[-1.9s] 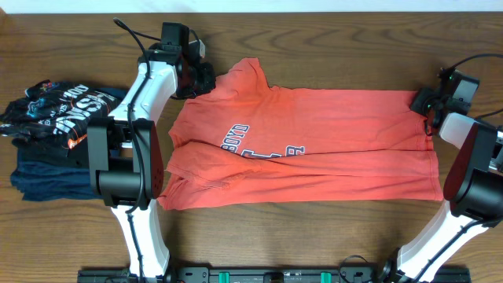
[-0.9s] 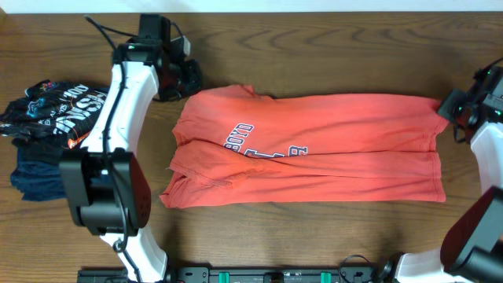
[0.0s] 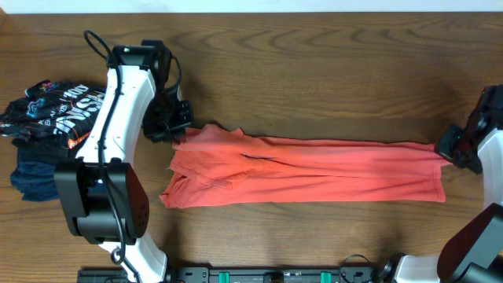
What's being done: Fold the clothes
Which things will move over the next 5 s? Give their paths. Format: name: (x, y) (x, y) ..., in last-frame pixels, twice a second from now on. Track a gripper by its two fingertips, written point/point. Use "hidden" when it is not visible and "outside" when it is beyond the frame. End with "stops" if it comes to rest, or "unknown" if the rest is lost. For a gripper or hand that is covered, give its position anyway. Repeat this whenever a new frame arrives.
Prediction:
robot's left gripper: (184, 142)/(185, 142) (185, 175)/(186, 175) (185, 181)/(185, 181) (181, 187)/(183, 186) (178, 188)/(186, 186) (201, 151)/(210, 149) (231, 135)/(247, 132) (230, 146)/(242, 142) (241, 148)/(250, 146) (237, 147)/(245, 145) (237, 154)/(237, 154)
robot's right gripper: (453, 157)/(453, 157) (457, 164)/(457, 164) (458, 172)/(458, 172) (456, 172)/(467, 180) (440, 163)/(449, 171) (419, 178)/(429, 186) stops

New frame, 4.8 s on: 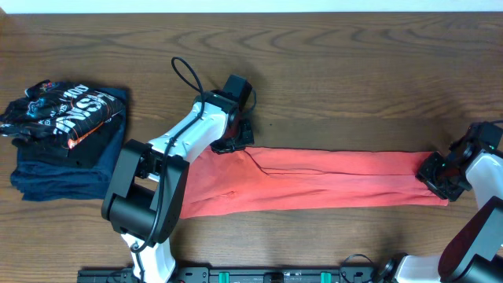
robot's left gripper: (239, 146)/(240, 146) (238, 161)/(239, 160) (268, 184)/(269, 184) (252, 174)/(273, 178) (221, 177)/(241, 177) (223, 180)/(242, 179) (180, 157)/(200, 149) (167, 160)/(187, 150) stops
robot's right gripper: (418, 177)/(429, 186) (418, 177)/(429, 187) (418, 177)/(429, 187) (418, 177)/(429, 187) (417, 179)/(428, 189) (434, 158)/(458, 169) (442, 175)/(465, 182) (430, 188)/(452, 198) (428, 186)/(444, 193) (429, 184)/(441, 189) (430, 184)/(437, 186)

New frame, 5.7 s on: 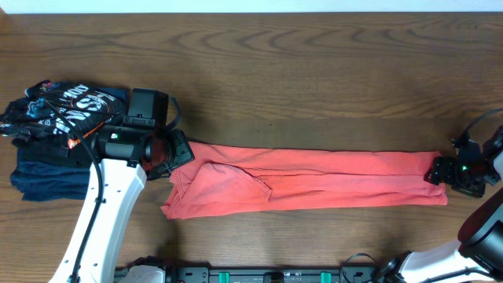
red t-shirt: (299, 179) (299, 179) (299, 179) (302, 176) (314, 170) (305, 171) (299, 172) stops
robot's left gripper: (167, 161)/(187, 151) (167, 162)/(187, 152) (167, 162)/(187, 152) (167, 162)/(187, 152) (167, 162)/(187, 152) (167, 162)/(188, 152) (166, 162)/(188, 152) (166, 162)/(188, 152) (166, 162)/(188, 152) (178, 168)/(204, 156) (206, 182)/(228, 172)
robot's right gripper: (426, 178)/(453, 188) (427, 180)/(446, 186) (425, 180)/(430, 182) (441, 158)/(441, 158) (446, 131)/(446, 131) (402, 130)/(402, 130) (368, 149)/(368, 149) (343, 151)/(349, 150) (325, 151)/(347, 148) (335, 134)/(374, 130) (347, 129)/(389, 126)

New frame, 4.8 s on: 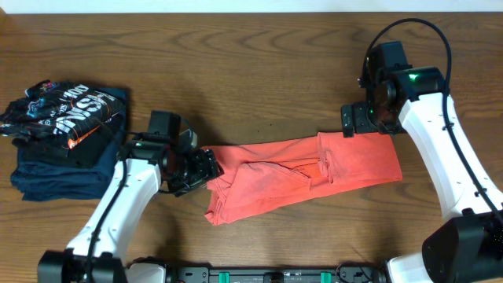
red t-shirt: (297, 173) (297, 173) (292, 173) (263, 161) (239, 147) (254, 150) (266, 152) (270, 153) stops
robot's left gripper: (200, 182)/(223, 171) (210, 189)/(232, 179) (237, 187)/(238, 187) (185, 158)/(186, 157) (183, 125)/(184, 125) (214, 110)/(214, 109) (260, 116)/(261, 116) (286, 141)/(287, 141) (287, 146)/(296, 145) (267, 124)/(289, 126) (209, 101)/(230, 97)
robot's right gripper: (347, 128)/(389, 126) (348, 129)/(389, 126) (347, 128)/(389, 126) (348, 128)/(389, 125) (338, 164)/(371, 161) (317, 172)/(348, 165) (314, 172)/(345, 165) (314, 173)/(345, 166) (313, 174)/(347, 166) (315, 180)/(349, 172) (320, 128)/(351, 122)

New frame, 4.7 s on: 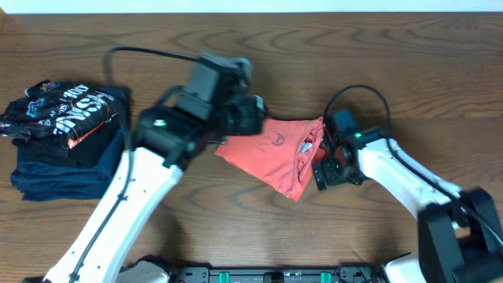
red t-shirt: (273, 153) (273, 153) (273, 153) (273, 157) (293, 143) (292, 141) (289, 141) (290, 139) (291, 135) stops
robot's left gripper: (240, 109)/(263, 109) (214, 107)/(235, 102) (228, 134)/(246, 130) (229, 163)/(240, 159) (230, 157)/(244, 154) (229, 100)/(255, 98) (234, 144)/(253, 142) (228, 175)/(236, 174) (234, 109)/(261, 107) (255, 98)/(282, 97) (260, 104)/(285, 102)
robot's right gripper: (320, 180)/(356, 172) (309, 119)/(315, 117) (284, 153)/(287, 153) (300, 168)/(304, 168) (316, 133)/(324, 132) (330, 131)/(341, 129) (320, 156)/(331, 154) (321, 130)/(341, 128) (334, 120)/(354, 118) (355, 118)/(381, 117) (362, 128)/(389, 128)

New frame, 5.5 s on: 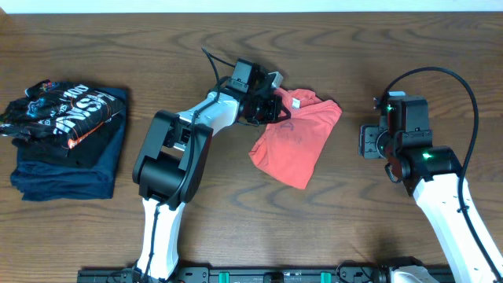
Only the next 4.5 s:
red t-shirt: (295, 137) (204, 116) (113, 95) (68, 100) (46, 123) (32, 133) stops
robot's left gripper: (288, 115)/(289, 115) (223, 85)/(225, 84) (95, 62)/(96, 61) (34, 81)/(36, 80) outside/(6, 94) outside/(5, 88) (40, 84)/(67, 56) (168, 99)/(208, 99) (124, 148)/(174, 149) (104, 180)/(157, 182)
robot's right gripper: (362, 132)/(389, 132) (362, 133)/(390, 133) (364, 133)/(392, 133) (364, 135)/(392, 134) (365, 135)/(393, 135) (359, 135)/(401, 135) (352, 121)/(393, 121) (348, 91)/(390, 89) (385, 127)/(432, 135) (381, 166)/(426, 175)

